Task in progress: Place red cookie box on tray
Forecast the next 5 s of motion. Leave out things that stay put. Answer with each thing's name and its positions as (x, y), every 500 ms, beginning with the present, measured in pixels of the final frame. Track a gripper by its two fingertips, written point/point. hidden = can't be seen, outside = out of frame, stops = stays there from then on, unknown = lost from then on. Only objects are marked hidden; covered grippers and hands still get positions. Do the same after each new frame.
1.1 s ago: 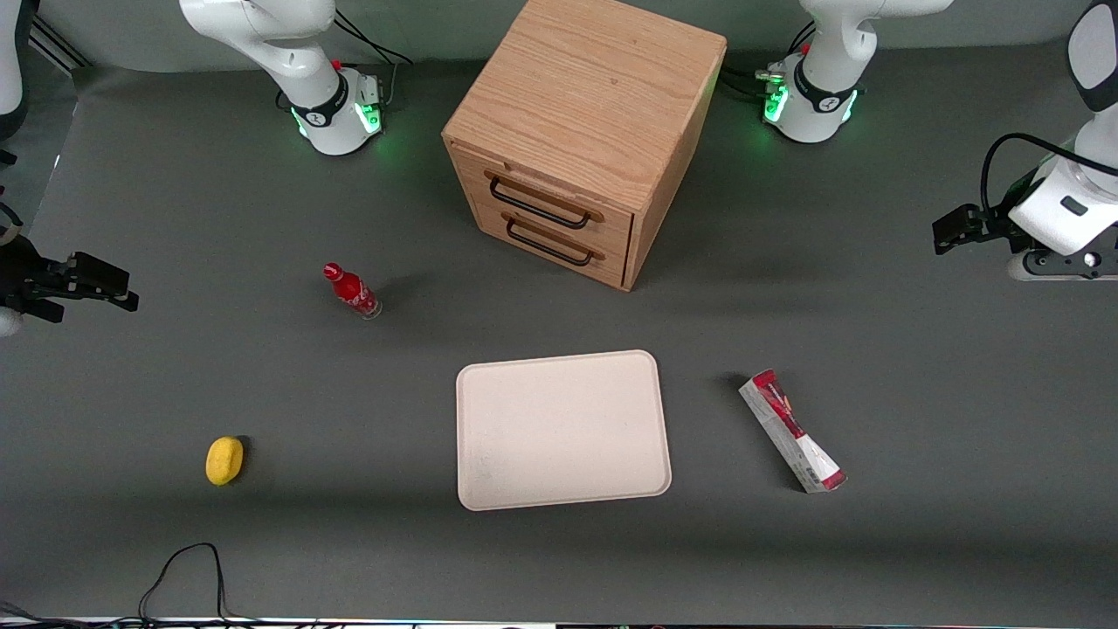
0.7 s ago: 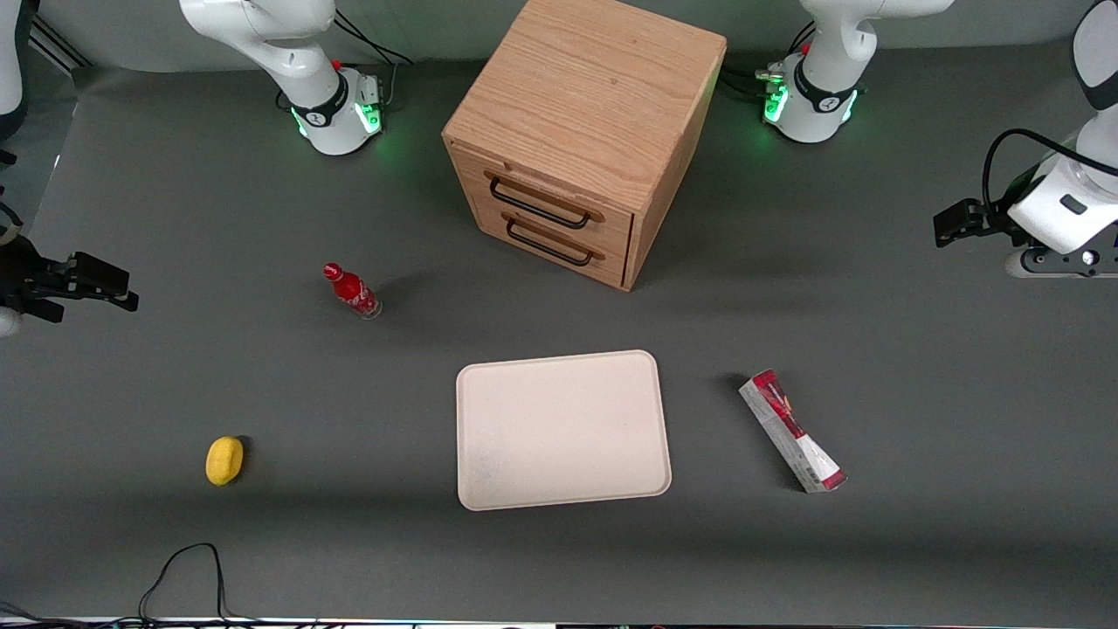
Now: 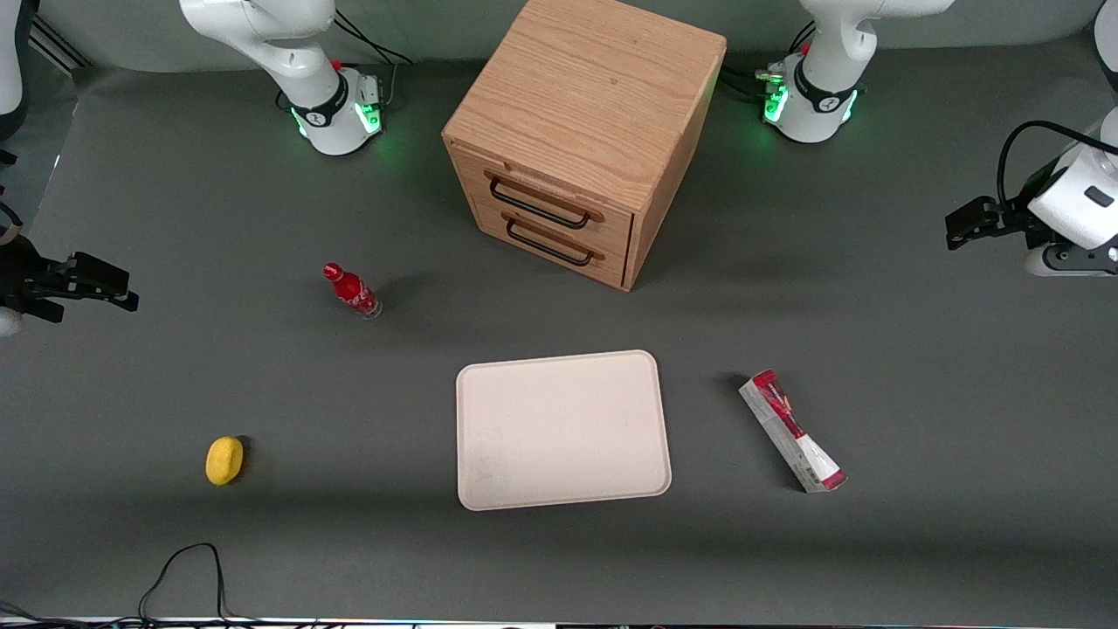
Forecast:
red cookie box: (791, 432) (791, 432) (791, 432) (791, 432) (791, 432) (791, 431) (794, 428) (813, 413) (874, 295) (795, 332) (699, 387)
gripper: (951, 243)/(1025, 242) (894, 251)/(967, 250) (763, 331)/(822, 302) (782, 362)/(835, 330) (782, 416)/(825, 389) (766, 435)/(806, 410) (784, 429)/(793, 424) (806, 412)/(807, 411) (868, 285)/(870, 284) (817, 297)/(819, 296) (661, 391)/(663, 390)

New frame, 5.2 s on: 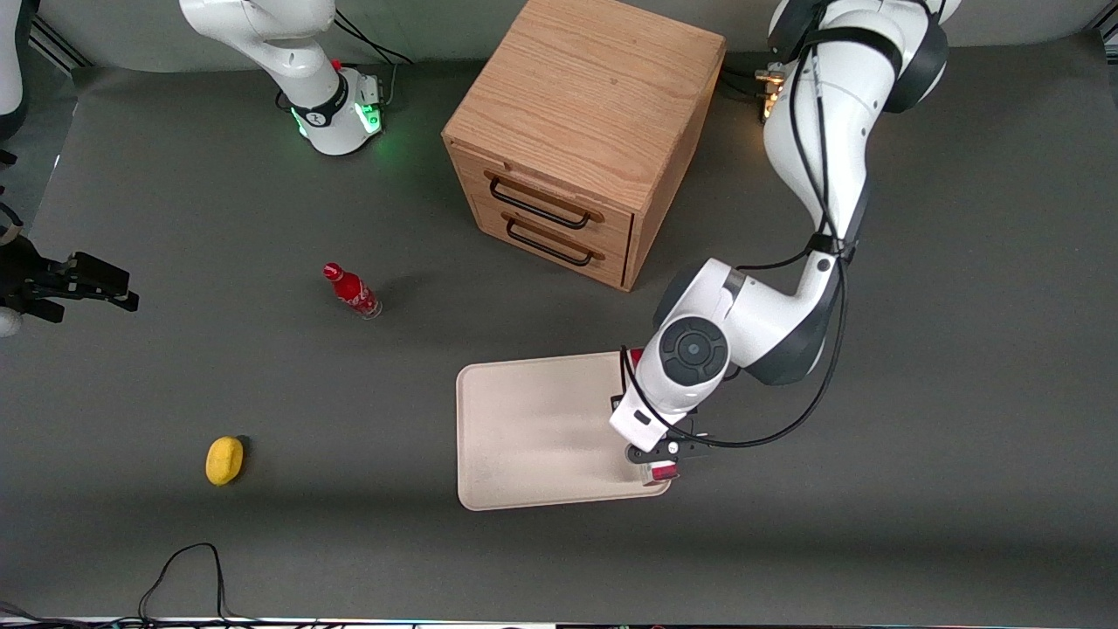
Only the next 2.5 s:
gripper: (645, 410)/(646, 410) (643, 418)/(645, 418) (637, 419)/(649, 417) (627, 421)/(678, 416) (735, 378)/(800, 374) (889, 293)/(958, 289)

